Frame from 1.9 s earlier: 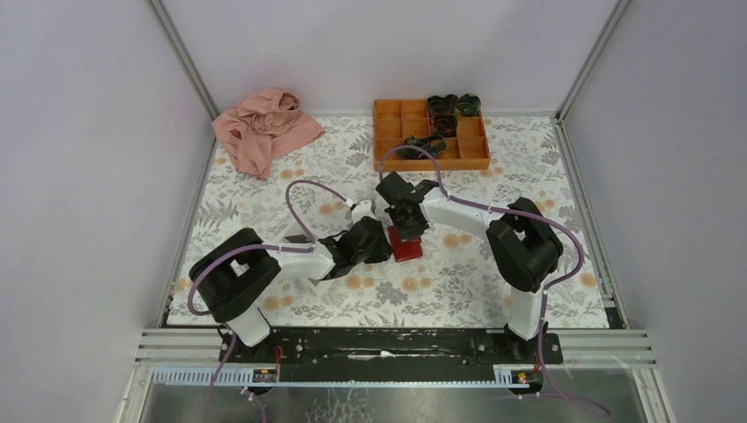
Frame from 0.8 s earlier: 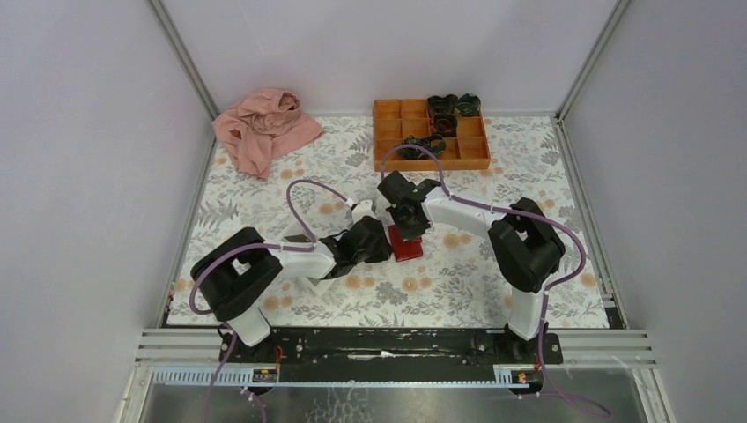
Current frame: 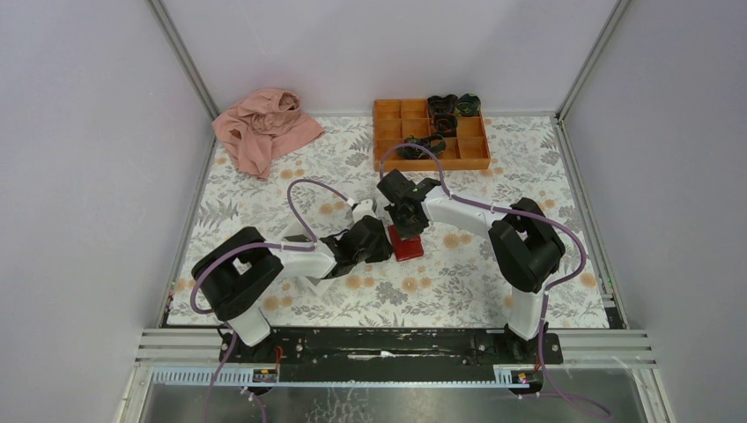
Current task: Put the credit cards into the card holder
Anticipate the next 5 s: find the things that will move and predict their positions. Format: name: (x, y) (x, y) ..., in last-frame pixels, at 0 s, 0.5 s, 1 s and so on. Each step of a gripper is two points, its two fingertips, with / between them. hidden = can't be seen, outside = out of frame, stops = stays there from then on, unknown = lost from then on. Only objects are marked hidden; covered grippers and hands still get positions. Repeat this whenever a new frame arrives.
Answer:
robot's left gripper: (387, 249)/(393, 248) (387, 248)/(392, 248) (387, 247)/(393, 247) (387, 247)/(393, 246) (387, 247)/(393, 246) (388, 246)/(394, 245) (393, 238)/(399, 237) stops
robot's right gripper: (408, 237)/(408, 237) (408, 237)/(408, 237) (408, 238)/(408, 238) (409, 238)/(409, 238) (410, 237)/(410, 237) (409, 237)/(409, 237) (410, 233)/(410, 233) (411, 229)/(414, 229) (410, 224)/(414, 223) (417, 226)/(417, 226) (419, 224)/(419, 224)

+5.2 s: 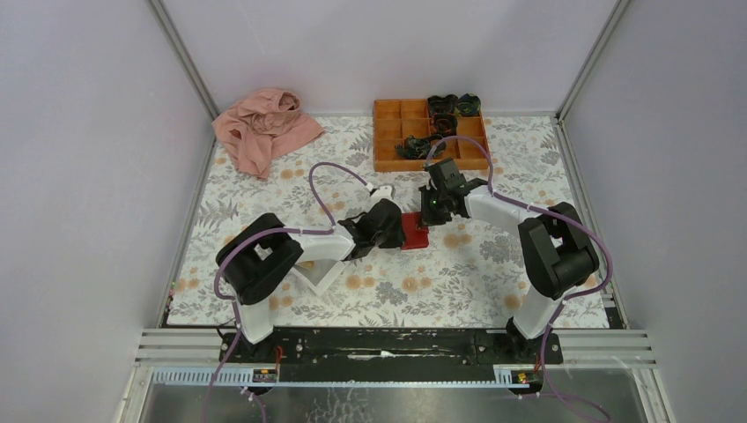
robot's right gripper: (421, 224)/(421, 224) (421, 224)/(421, 224) (420, 225)/(420, 225) (420, 227)/(420, 227) (418, 225)/(423, 225) (421, 215)/(431, 215) (431, 234)/(443, 237) (429, 229)/(440, 235) (427, 223)/(435, 230) stops

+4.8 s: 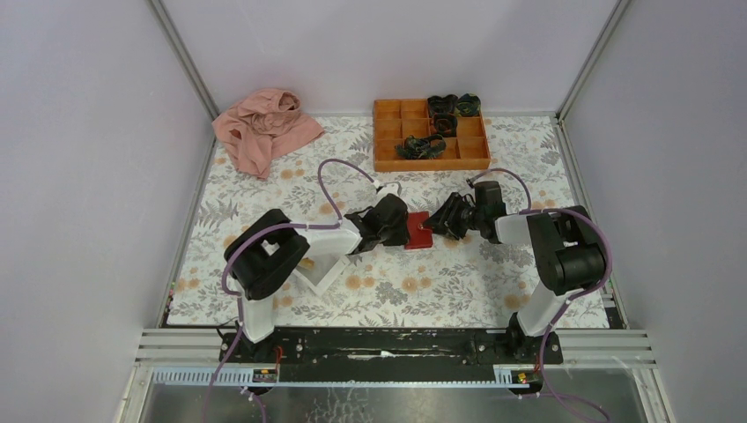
robot's left gripper: (402, 236)/(408, 235) (403, 234)/(409, 234) (403, 234)/(409, 233) (404, 234)/(409, 233) (404, 233)/(409, 232) (404, 231)/(410, 231) (404, 231)/(410, 231) (404, 231)/(410, 231) (402, 230)/(411, 229) (393, 221)/(407, 220) (387, 234)/(400, 232)
robot's right gripper: (424, 223)/(431, 230) (423, 224)/(430, 229) (423, 223)/(430, 228) (423, 224)/(430, 228) (423, 224)/(431, 228) (424, 223)/(432, 227) (425, 224)/(432, 227) (425, 224)/(432, 227) (427, 222)/(439, 226) (433, 219)/(446, 223) (431, 227)/(446, 232)

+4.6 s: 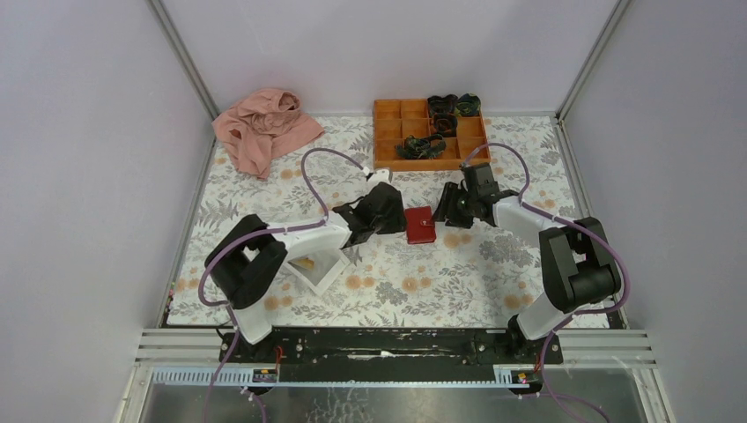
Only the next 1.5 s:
robot's left gripper: (391, 222)/(405, 221) (388, 236)/(401, 233) (384, 235)/(400, 233) (343, 185)/(376, 177)
robot's right gripper: (433, 219)/(446, 222) (430, 229)/(445, 235) (434, 225)/(450, 230) (467, 192)/(498, 202)

